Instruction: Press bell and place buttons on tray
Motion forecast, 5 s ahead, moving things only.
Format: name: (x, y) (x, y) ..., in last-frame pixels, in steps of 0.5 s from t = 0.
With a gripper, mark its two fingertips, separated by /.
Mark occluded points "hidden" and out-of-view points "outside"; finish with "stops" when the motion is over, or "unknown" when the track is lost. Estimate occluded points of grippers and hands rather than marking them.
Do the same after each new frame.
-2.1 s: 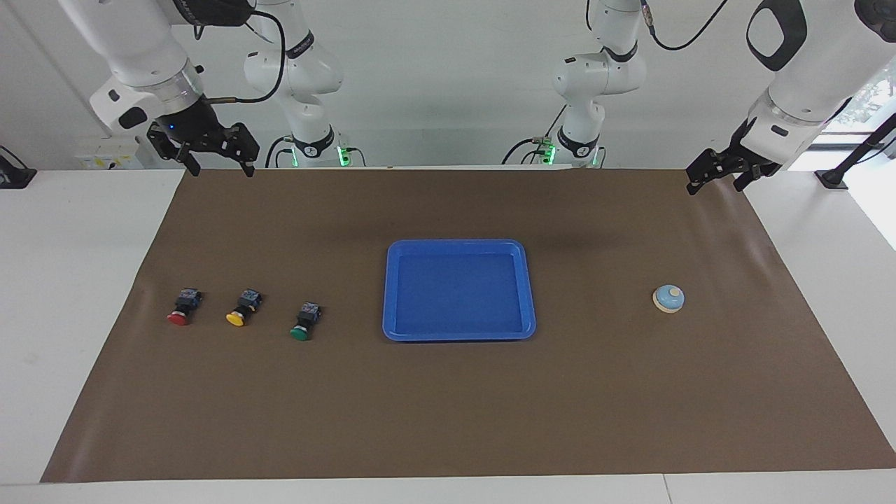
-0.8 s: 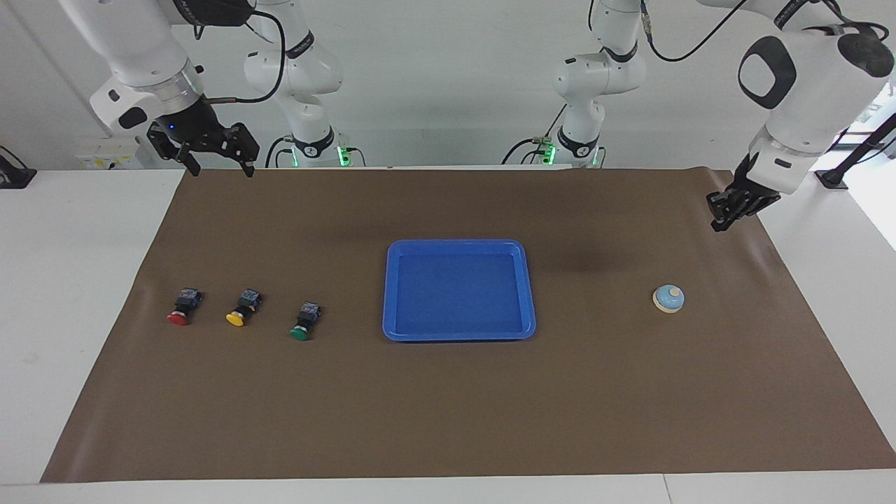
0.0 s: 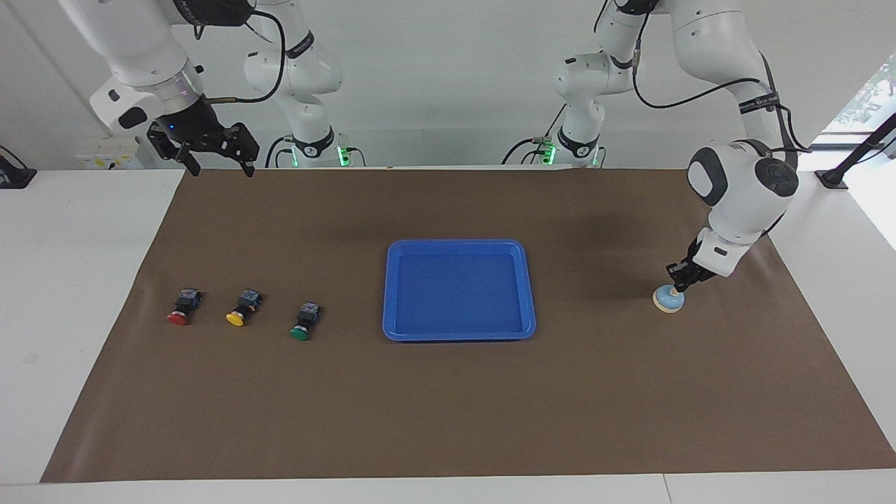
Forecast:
green push button: (305, 321) (305, 321) (305, 321) (305, 321) (305, 321) (305, 321) (305, 321) (305, 321) (304, 321) (314, 305) (395, 285)
robot's left gripper: (685, 288)/(685, 288) (682, 290)/(684, 289) (688, 238)/(725, 234) (683, 191)/(727, 186) stops
robot's right gripper: (198, 171)/(248, 172) (197, 171)/(248, 172) (197, 171)/(248, 172) (200, 174)/(250, 176) (223, 237)/(269, 237) (280, 299)/(322, 301) (283, 314)/(322, 318) (285, 317)/(323, 321) (297, 320)/(315, 322) (316, 295)/(336, 296) (408, 273)/(426, 274)

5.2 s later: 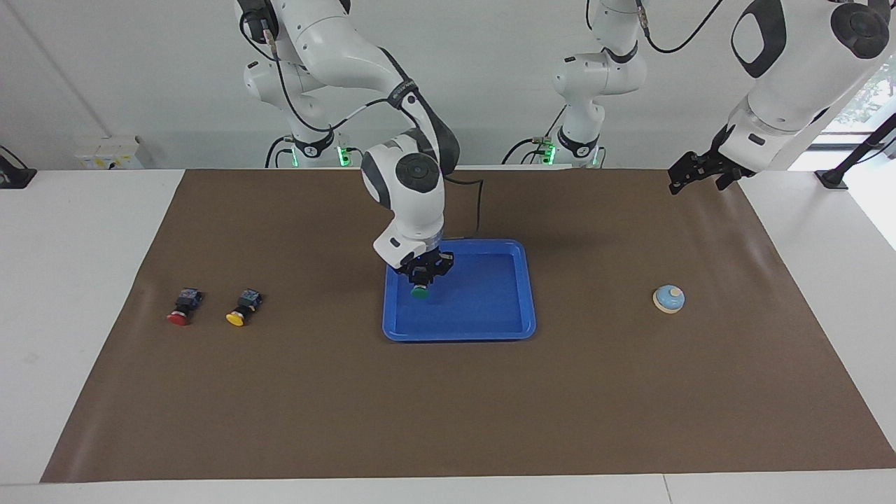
yellow push button: (244, 308) (244, 308) (244, 308) (244, 308) (244, 308) (244, 308) (244, 308) (244, 306) (270, 299) (345, 282) (400, 276)
robot's right gripper: (412, 280)/(430, 280) (410, 287)/(427, 287) (401, 286)/(427, 287) (336, 271)/(378, 277) (242, 279)/(283, 287) (226, 297)/(263, 304) (228, 303)/(264, 310) (240, 308)/(257, 311) (250, 301)/(268, 303) (355, 276)/(373, 277) (432, 277)/(448, 277)

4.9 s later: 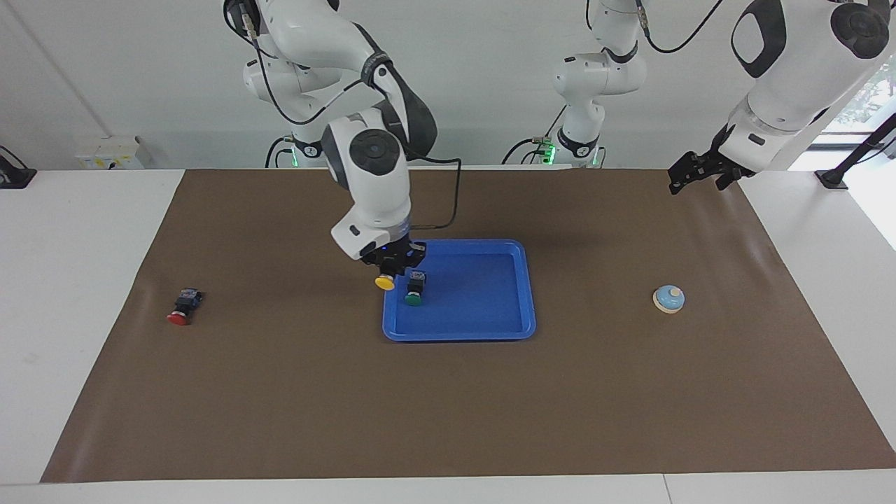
yellow push button: (389, 273) (435, 284) (451, 282) (458, 276) stops
red push button: (183, 307) (183, 307) (183, 307) (183, 307) (183, 307) (183, 307) (183, 307) (183, 307) (184, 307) (186, 307) (207, 303)
robot's right gripper: (421, 272)/(438, 273) (438, 287)/(454, 288) (451, 279)/(466, 278) (445, 275)/(473, 273) (390, 270)/(430, 275) (239, 283)/(283, 286) (169, 289)/(212, 293) (158, 297)/(197, 301) (161, 304)/(198, 309) (176, 309)/(193, 311) (186, 307)/(203, 308)

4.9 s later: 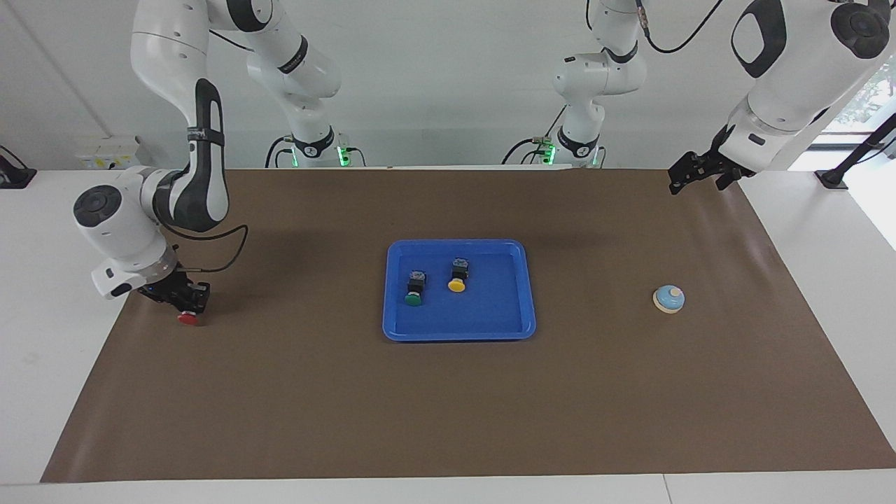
red push button: (192, 307) (254, 290) (393, 263) (453, 263) (482, 262) (490, 266) stops
robot's right gripper: (181, 308)/(198, 310) (239, 291)/(258, 294) (383, 262)/(401, 265) (455, 262)/(471, 265) (478, 263)/(494, 264) (486, 268)/(501, 269) (439, 263)/(478, 271) (312, 249)/(356, 260) (207, 226)/(254, 229) (182, 182)/(232, 184) (208, 192)/(258, 192)

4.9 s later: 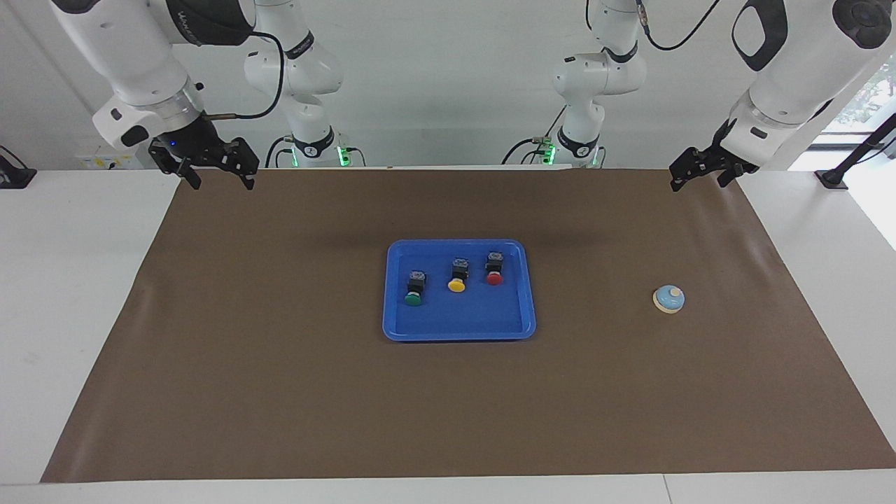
robot's left gripper: (681, 188)/(725, 183) (701, 195)/(710, 194) (699, 225)/(699, 225) (696, 267)/(696, 267) (688, 285)/(688, 285) (681, 294)/(681, 294) (688, 280)/(688, 280) (693, 230)/(721, 228) (686, 180)/(729, 177) (683, 176)/(728, 173) (679, 189)/(725, 188)
robot's right gripper: (207, 191)/(256, 191) (205, 175)/(256, 176) stops

